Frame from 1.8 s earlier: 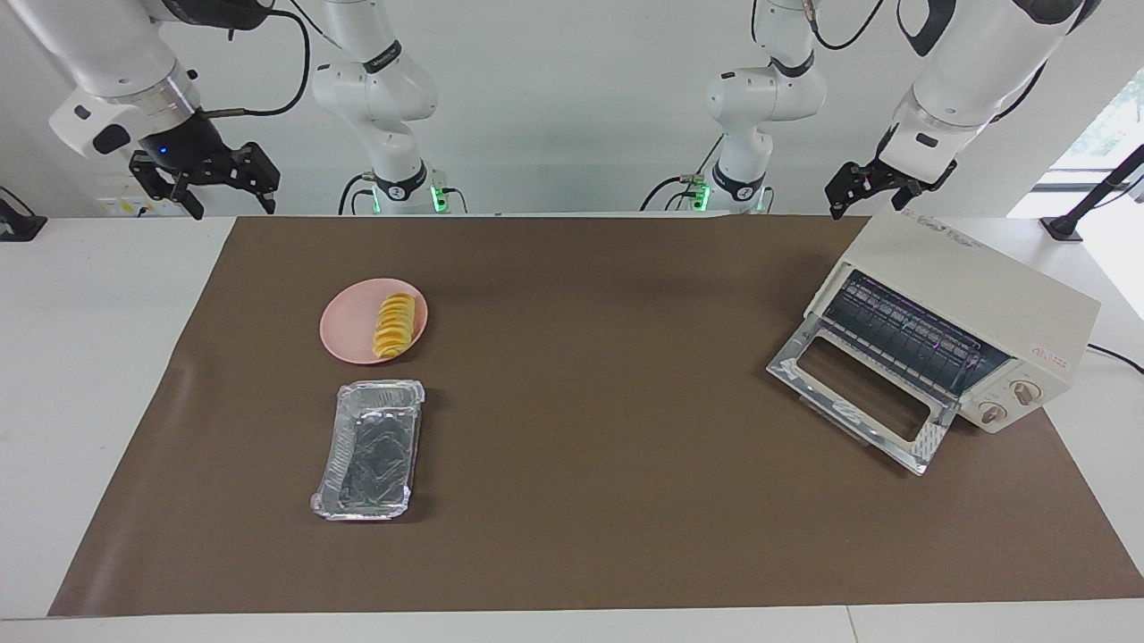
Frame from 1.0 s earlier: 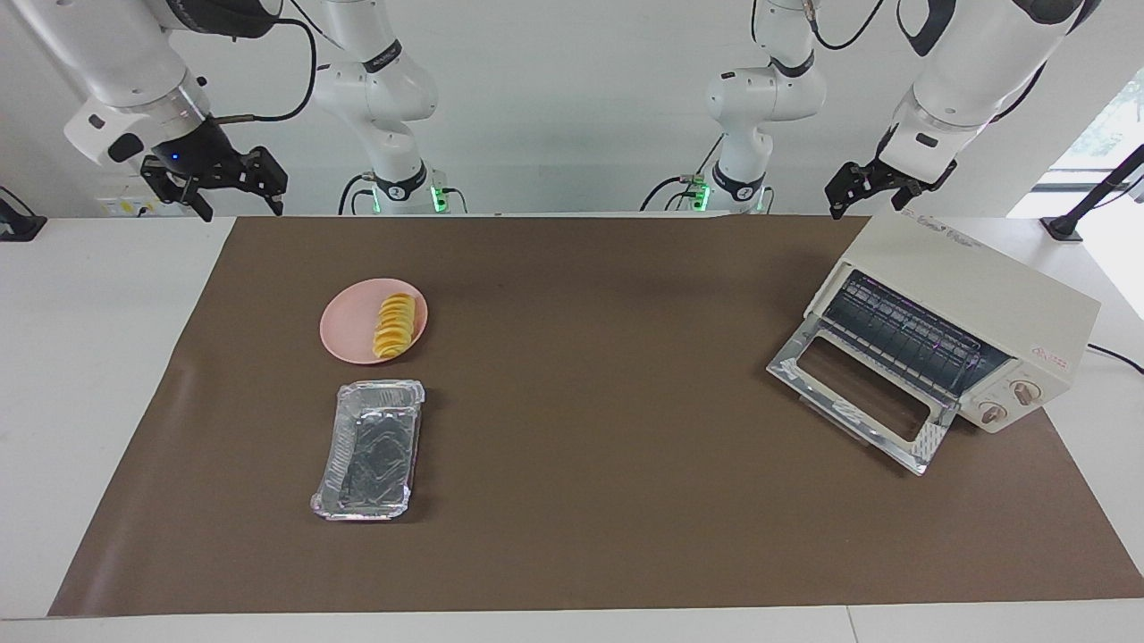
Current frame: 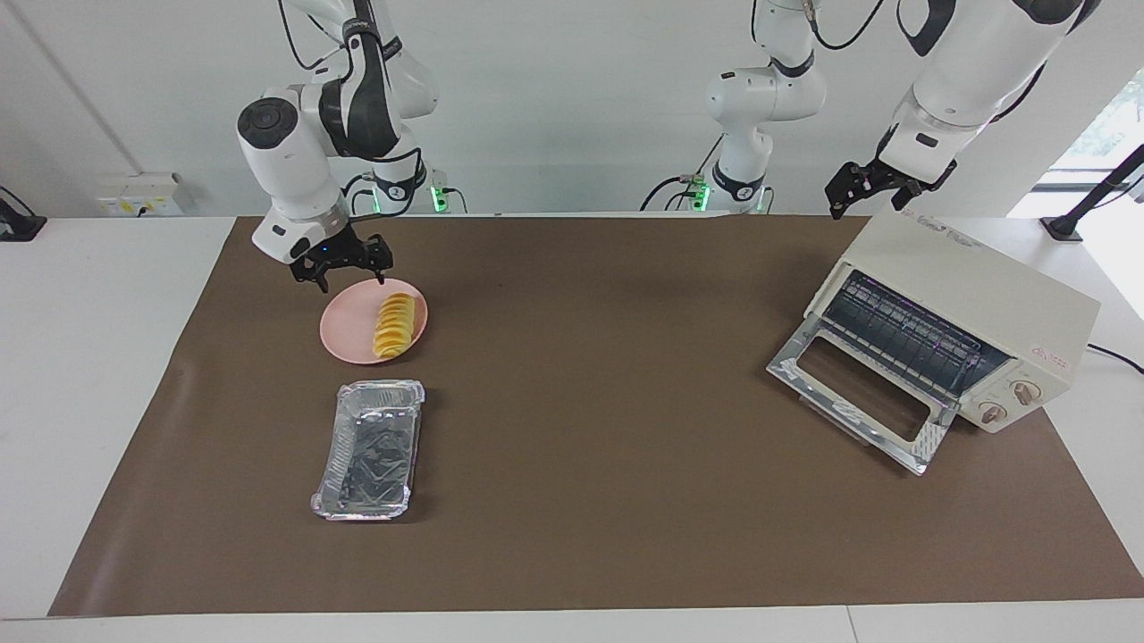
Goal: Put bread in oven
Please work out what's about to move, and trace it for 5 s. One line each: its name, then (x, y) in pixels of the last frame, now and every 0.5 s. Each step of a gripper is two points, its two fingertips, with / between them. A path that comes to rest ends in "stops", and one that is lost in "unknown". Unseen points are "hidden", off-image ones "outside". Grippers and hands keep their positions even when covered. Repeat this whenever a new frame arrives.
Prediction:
yellow ridged bread loaf: (395, 323) (395, 323) (395, 323) (395, 323) (394, 325) (386, 322) (371, 334) (361, 382) (365, 431) (375, 446) (383, 451)
robot's right gripper: (327, 289)/(379, 281) (347, 316)/(396, 308) (361, 331)/(409, 323) (370, 333)/(415, 325) (388, 334)/(401, 332) (387, 328)/(393, 327) (365, 333)/(372, 332) (352, 390)/(360, 388) (362, 444)/(369, 443) (374, 456)/(381, 454) (347, 454)/(392, 447)

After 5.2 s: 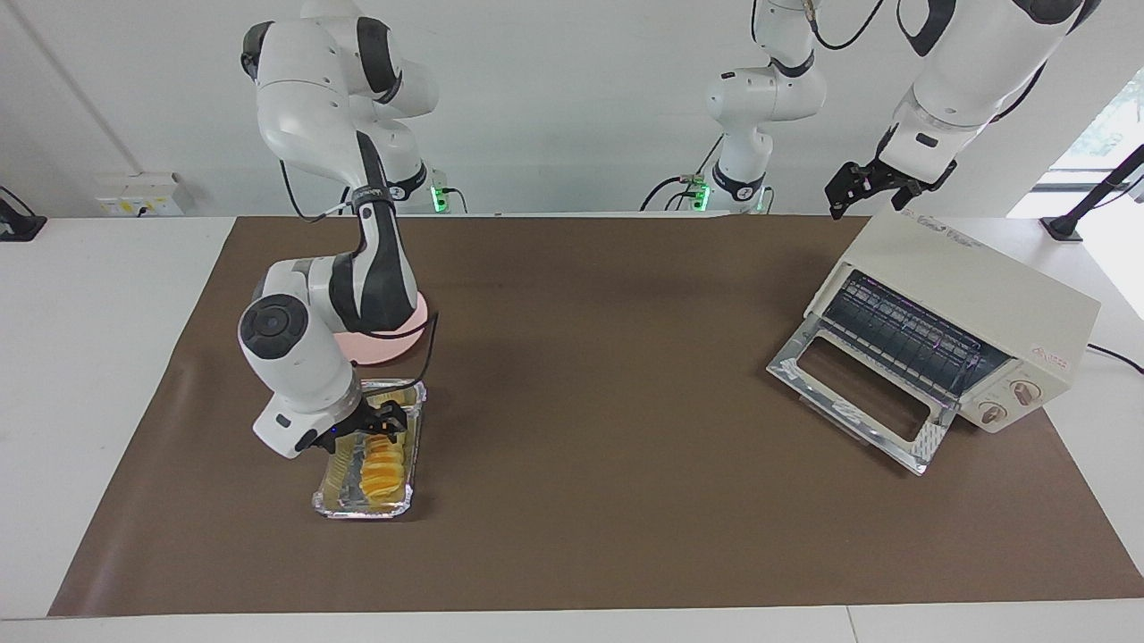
yellow ridged bread loaf: (384, 452) (384, 452) (384, 452) (379, 451) (381, 444) (448, 412) (562, 385) (618, 391) stops
aluminium foil tray: (370, 448) (370, 448) (370, 448) (367, 447) (373, 439) (443, 407) (560, 381) (616, 386) stops
robot's right gripper: (332, 448)/(389, 438) (271, 456)/(331, 446) (292, 464)/(345, 454) (327, 462)/(337, 461) (330, 454)/(331, 454) (402, 418)/(403, 418) (527, 387)/(528, 387) (574, 394)/(575, 394) (586, 399)/(587, 399) (565, 394)/(587, 394) (466, 392)/(518, 402)

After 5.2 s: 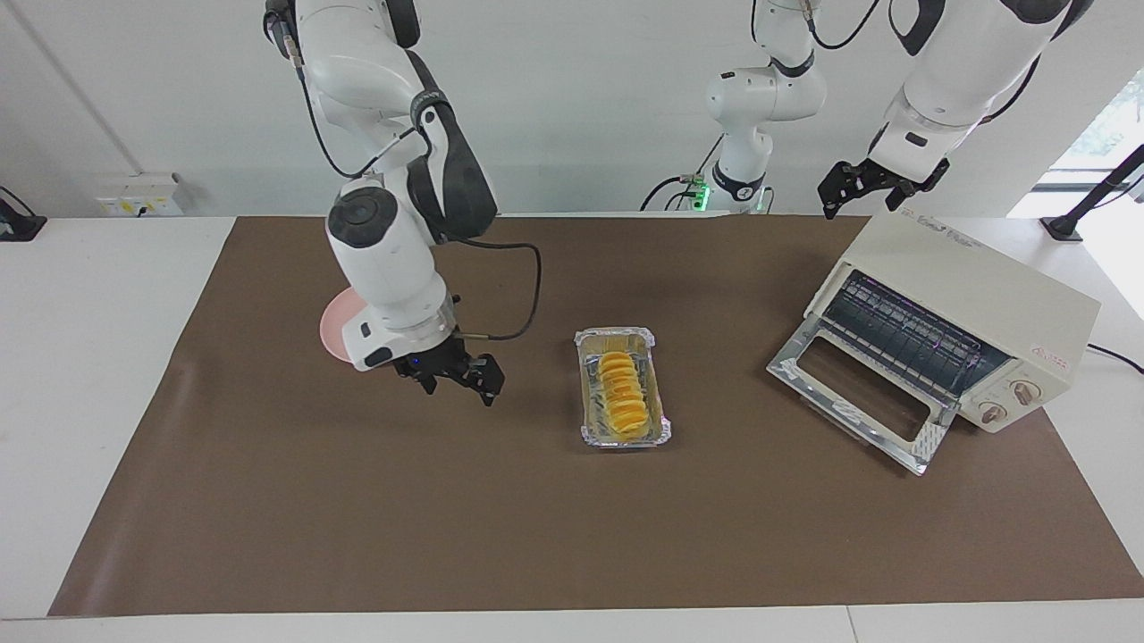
yellow ridged bread loaf: (622, 393) (622, 393) (622, 393) (622, 393) (622, 393) (621, 393) (622, 392) (669, 391) (795, 396) (884, 389) (898, 360)
aluminium foil tray: (622, 388) (622, 388) (622, 388) (622, 388) (622, 388) (621, 387) (623, 386) (674, 387) (801, 392) (886, 384) (901, 360)
robot's left gripper: (825, 215)/(884, 208) (702, 245)/(760, 243) (581, 335)/(636, 330) (557, 355)/(602, 350) (561, 370)/(592, 366) (564, 373)/(592, 369) (574, 371)/(575, 371) (603, 366)/(604, 365) (750, 384)/(751, 384) (843, 386)/(843, 385) (856, 356)/(856, 355)
robot's right gripper: (421, 387)/(475, 398) (266, 356)/(325, 357) (199, 310)/(265, 305) (208, 242)/(274, 236) (223, 248)/(286, 243) (215, 231)/(280, 225) stops

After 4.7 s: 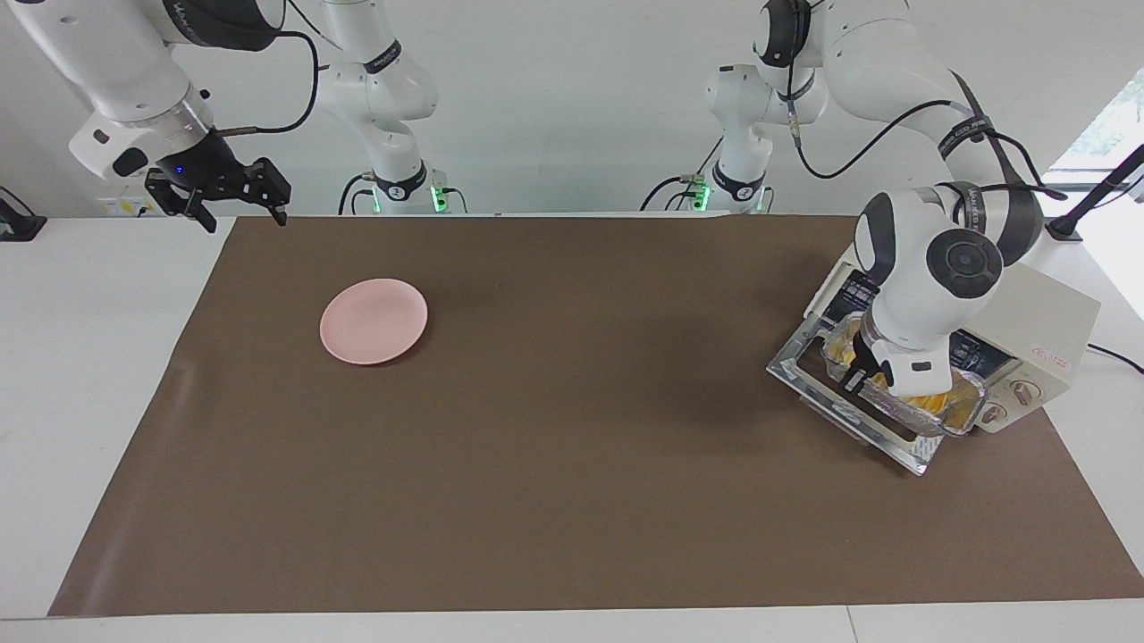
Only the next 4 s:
yellow ridged bread loaf: (904, 380) (894, 346) (899, 335) stops
aluminium foil tray: (904, 375) (899, 350) (903, 339) stops
robot's left gripper: (857, 374)/(857, 374) (853, 347)/(854, 347) (859, 341)/(859, 341) (859, 337)/(860, 336) (857, 348)/(870, 332) (855, 374)/(892, 340) (870, 361)/(920, 335) (836, 290)/(893, 277) (839, 246)/(899, 243)

